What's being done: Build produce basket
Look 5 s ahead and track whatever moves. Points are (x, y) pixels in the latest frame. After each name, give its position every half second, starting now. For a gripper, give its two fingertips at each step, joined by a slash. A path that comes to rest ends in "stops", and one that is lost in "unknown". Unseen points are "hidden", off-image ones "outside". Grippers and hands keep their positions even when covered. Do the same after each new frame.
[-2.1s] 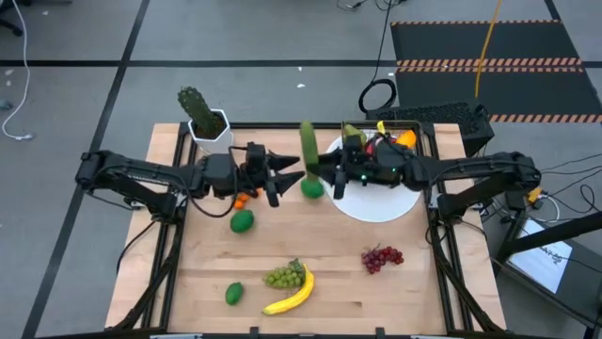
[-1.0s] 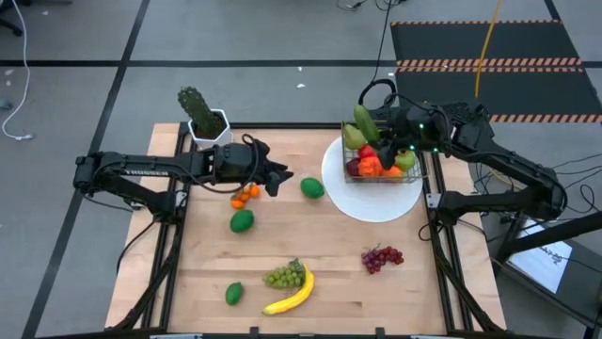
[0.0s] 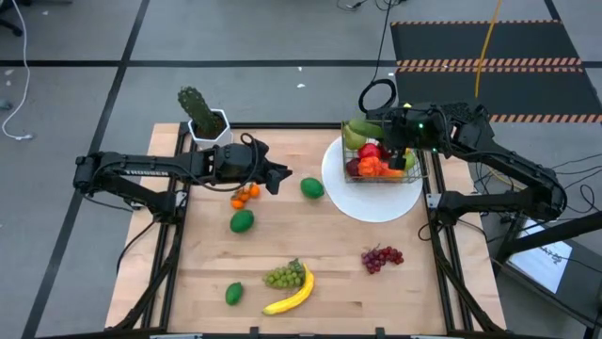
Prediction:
green cucumber: (369, 130) (370, 126) (374, 122) (374, 121) (374, 125) (381, 136) (385, 143) (387, 148) (388, 152) stops
robot's left gripper: (287, 168)/(292, 172) (287, 168)/(292, 172) (288, 170)/(292, 174) (288, 184)/(292, 189) (277, 202)/(280, 208) (270, 201)/(274, 206) (270, 189)/(275, 193) (274, 182)/(279, 186) (274, 178)/(280, 181) (271, 189)/(277, 193) (263, 209)/(267, 215)
robot's right gripper: (376, 138)/(377, 128) (375, 136)/(377, 127) (372, 134)/(378, 129) (371, 133)/(377, 133) (364, 136)/(369, 135) (382, 151)/(388, 146) (386, 150)/(391, 144) (393, 157)/(401, 151) (399, 157)/(410, 148) (392, 138)/(405, 132) (360, 148)/(368, 145)

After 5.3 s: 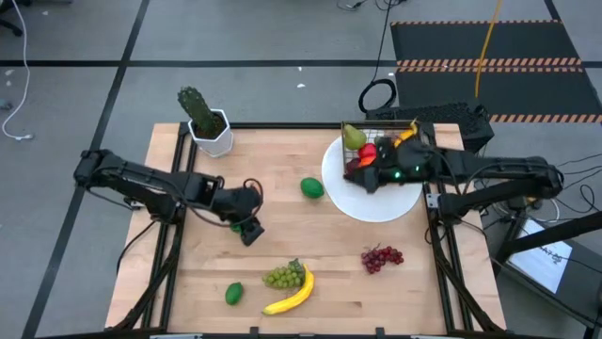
yellow banana: (295, 294) (295, 294) (295, 294) (295, 294) (295, 294) (296, 294) (301, 292) (312, 278) (322, 246) (336, 207) (345, 179)
robot's left gripper: (260, 225)/(263, 232) (245, 271)/(247, 279) (249, 314)/(249, 325) (276, 310)/(280, 331) (275, 299)/(279, 318) (278, 300)/(281, 315) (281, 302)/(283, 311) (294, 295)/(296, 304) (306, 259)/(308, 268) (324, 231)/(326, 241) (335, 203)/(337, 214)
robot's right gripper: (344, 175)/(350, 170) (335, 209)/(341, 203) (343, 227)/(347, 218) (354, 247)/(355, 235) (362, 260)/(362, 246) (367, 269)/(366, 255) (367, 269)/(366, 255) (363, 263)/(363, 249) (353, 255)/(350, 238) (345, 237)/(343, 221) (341, 211)/(338, 196)

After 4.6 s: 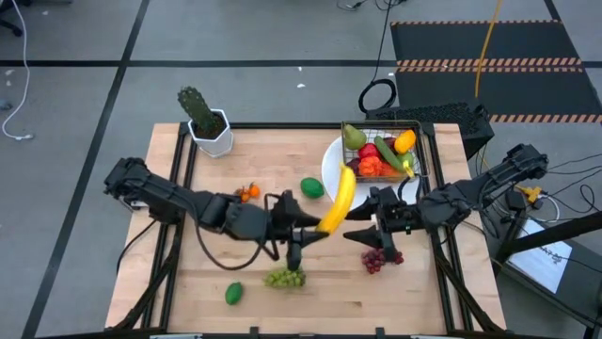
yellow banana: (340, 200) (346, 174) (348, 170) (351, 165) (359, 157) (365, 152) (363, 154) (362, 153) (362, 153) (368, 141) (375, 126)
robot's left gripper: (327, 223)/(329, 233) (336, 201)/(338, 211) (338, 194)/(340, 205) (336, 190)/(339, 203) (301, 181)/(307, 198) (282, 184)/(288, 201) (281, 186)/(287, 203) (281, 186)/(287, 203) (281, 185)/(287, 202) (281, 178)/(288, 195) (281, 169)/(288, 185)
robot's right gripper: (344, 234)/(342, 218) (341, 204)/(338, 189) (342, 181)/(340, 167) (342, 179)/(340, 170) (352, 167)/(352, 158) (350, 171)/(352, 158) (349, 173)/(351, 160) (349, 173)/(351, 160) (351, 171)/(352, 159) (353, 154)/(356, 146) (367, 123)/(374, 121)

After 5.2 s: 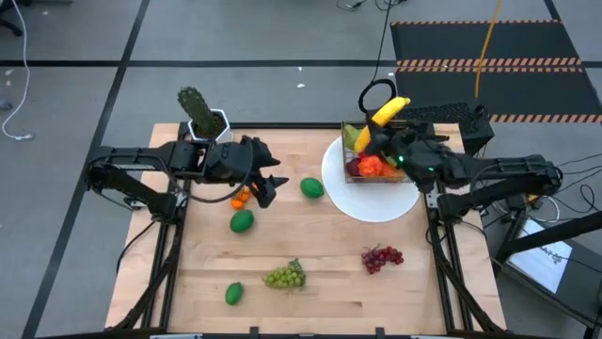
yellow banana: (378, 121) (369, 124) (366, 143) (365, 151) stops
robot's left gripper: (280, 163)/(289, 179) (279, 149)/(288, 163) (278, 144)/(287, 158) (277, 150)/(285, 163) (269, 175)/(276, 189) (246, 206)/(257, 218) (227, 258)/(241, 266) (219, 275)/(234, 280) (223, 290)/(238, 296) (225, 290)/(237, 298) (235, 294)/(245, 301)
robot's right gripper: (369, 119)/(376, 119) (360, 122)/(367, 124) (355, 135)/(362, 138) (357, 138)/(370, 144) (361, 127)/(375, 131) (351, 149)/(364, 150) (347, 159)/(360, 159) stops

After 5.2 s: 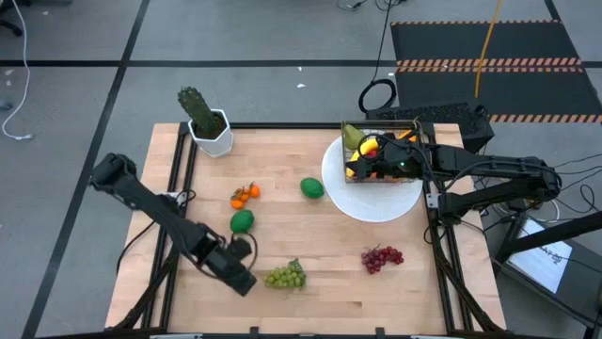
green lime: hidden (254, 229) (261, 190) (264, 176) (266, 172) (267, 175) (266, 188) (270, 186) (274, 184) (278, 176) (283, 146)
robot's left gripper: (239, 279)/(247, 286) (255, 224)/(261, 232) (264, 185)/(267, 198) (269, 163)/(270, 178) (269, 162)/(270, 177) (270, 169)/(274, 183) (269, 184)/(275, 194) (269, 195)/(275, 199) (274, 195)/(279, 202) (283, 174)/(284, 178) (291, 140)/(288, 142)
robot's right gripper: (347, 164)/(360, 162) (345, 163)/(358, 161) (348, 156)/(362, 151) (355, 139)/(371, 134) (350, 144)/(364, 144) (342, 153)/(353, 154) (324, 169)/(334, 169) (311, 189)/(319, 186) (311, 204)/(316, 193) (315, 195)/(320, 171) (319, 166)/(334, 141)

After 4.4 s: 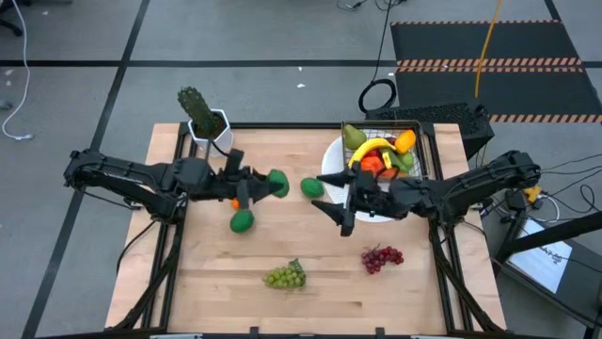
green lime: (277, 183) (280, 147) (293, 141) (298, 142) (302, 143) (309, 138) (339, 125) (359, 139) (380, 152) (401, 166) (399, 169)
robot's left gripper: (283, 181)/(285, 185) (289, 145)/(286, 146) (300, 138)/(298, 141) (305, 138)/(304, 142) (309, 142)/(308, 145) (310, 140)/(307, 142) (296, 148)/(296, 154) (293, 170)/(295, 176) (292, 168)/(295, 173) (291, 167)/(295, 172) (292, 173)/(295, 178)
robot's right gripper: (313, 200)/(317, 179) (319, 170)/(333, 144) (308, 164)/(324, 139) (303, 155)/(316, 130) (298, 150)/(310, 130) (302, 147)/(311, 132) (330, 133)/(343, 119) (358, 124)/(369, 118) (375, 159)/(384, 154) (401, 159)/(412, 155) (404, 168)/(416, 165)

